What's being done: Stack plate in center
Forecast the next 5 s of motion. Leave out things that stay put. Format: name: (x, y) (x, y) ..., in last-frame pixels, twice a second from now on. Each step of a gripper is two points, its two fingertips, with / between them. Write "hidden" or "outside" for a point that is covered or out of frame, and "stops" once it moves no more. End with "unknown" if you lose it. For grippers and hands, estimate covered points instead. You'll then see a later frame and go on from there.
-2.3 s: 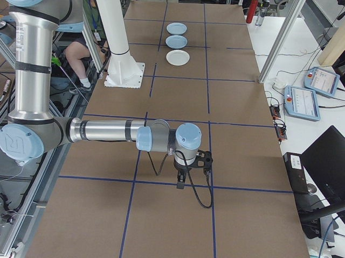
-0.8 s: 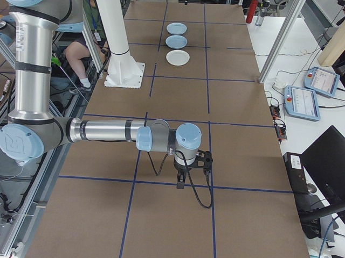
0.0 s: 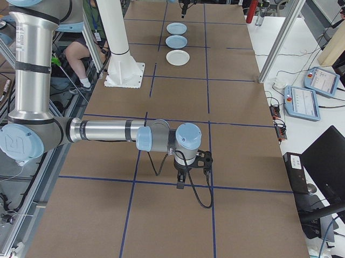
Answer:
light blue plate: (176, 28) (176, 28) (176, 28) (176, 28) (176, 28) (176, 27) (182, 25) (185, 24) (182, 29) (178, 34) (176, 37)
left gripper: (183, 18)/(183, 17) (181, 20)/(181, 19) (179, 23)/(179, 21) (177, 25)/(178, 23) (178, 24)/(178, 22) (178, 23)/(178, 22) (182, 19)/(182, 18) (184, 18)/(184, 17) (181, 23)/(181, 22) (178, 27)/(178, 26) (177, 31)/(177, 30)

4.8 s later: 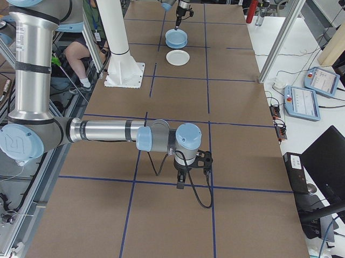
white plate: (178, 58) (178, 58) (178, 58) (178, 58) (178, 58) (178, 58) (178, 58) (178, 58) (176, 55) (175, 47) (176, 39)
left gripper: (176, 30)/(176, 29) (178, 32)/(178, 31) (180, 34)/(180, 32) (181, 37)/(181, 35) (177, 44)/(178, 42) (174, 50)/(175, 48) (172, 53)/(173, 51) (171, 53)/(171, 51) (171, 49)/(172, 48) (173, 40)/(173, 39) (175, 33)/(175, 32)

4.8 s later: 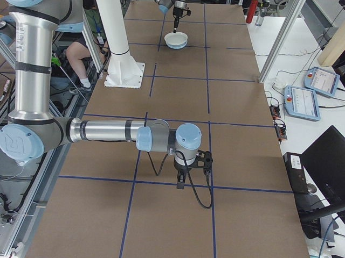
left gripper: (175, 33)/(175, 32) (175, 33)/(175, 32) (175, 32)/(175, 31) (178, 30)/(178, 28) (180, 28)/(180, 26) outside outside outside outside outside outside

